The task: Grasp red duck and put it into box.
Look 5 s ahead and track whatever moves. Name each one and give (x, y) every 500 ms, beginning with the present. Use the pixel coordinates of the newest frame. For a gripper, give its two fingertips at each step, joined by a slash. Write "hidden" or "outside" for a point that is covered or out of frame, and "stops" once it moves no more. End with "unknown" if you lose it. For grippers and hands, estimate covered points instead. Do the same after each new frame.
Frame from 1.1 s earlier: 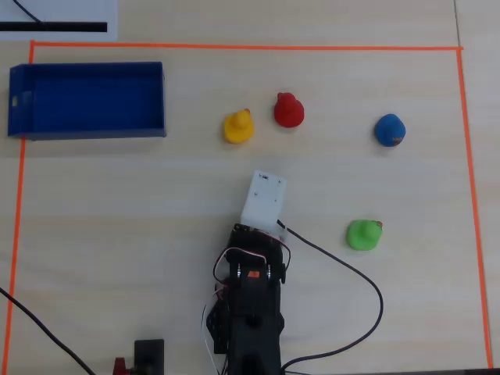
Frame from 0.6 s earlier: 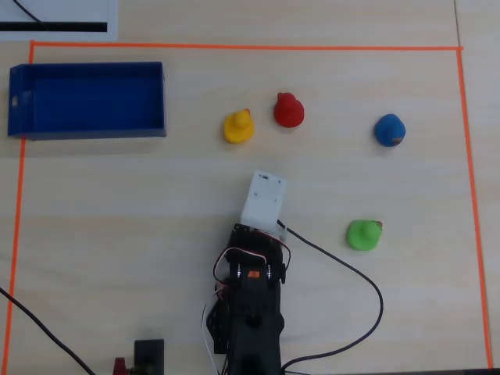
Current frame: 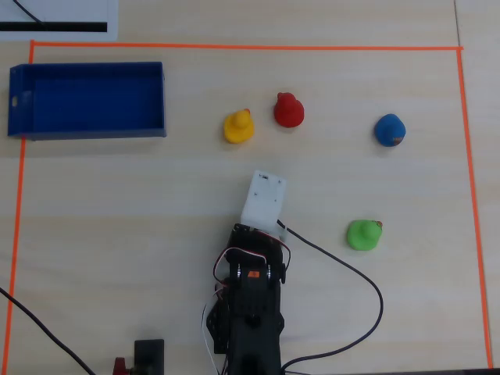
gripper: (252, 231)/(252, 231) (252, 231)/(252, 231) (252, 231)/(252, 231) (252, 231)/(252, 231) (252, 231)/(252, 231) (252, 231)/(251, 230) (268, 190)/(243, 180) (295, 123)/(261, 106) (313, 103)/(280, 86) (313, 105)/(281, 90) (305, 116)/(274, 101)

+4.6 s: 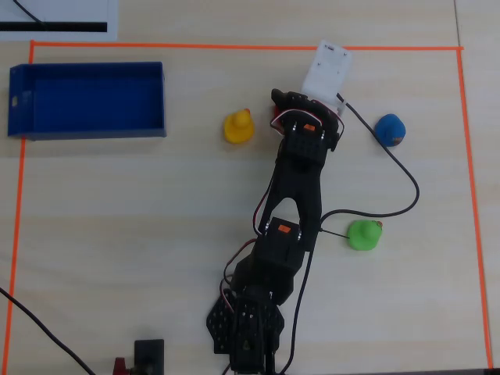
red duck: (289, 110) (289, 110) hidden hidden hidden hidden (101, 107) (110, 112) (114, 115) stops
gripper: (312, 107)/(280, 92) (304, 118)/(273, 104) (302, 115)/(295, 111) (211, 92)/(204, 91) (142, 128)/(135, 130) (110, 113)/(104, 114) (105, 106)/(93, 108) (123, 96)/(96, 98) (204, 123)/(204, 123) (229, 195)/(229, 195) (240, 226)/(240, 226)

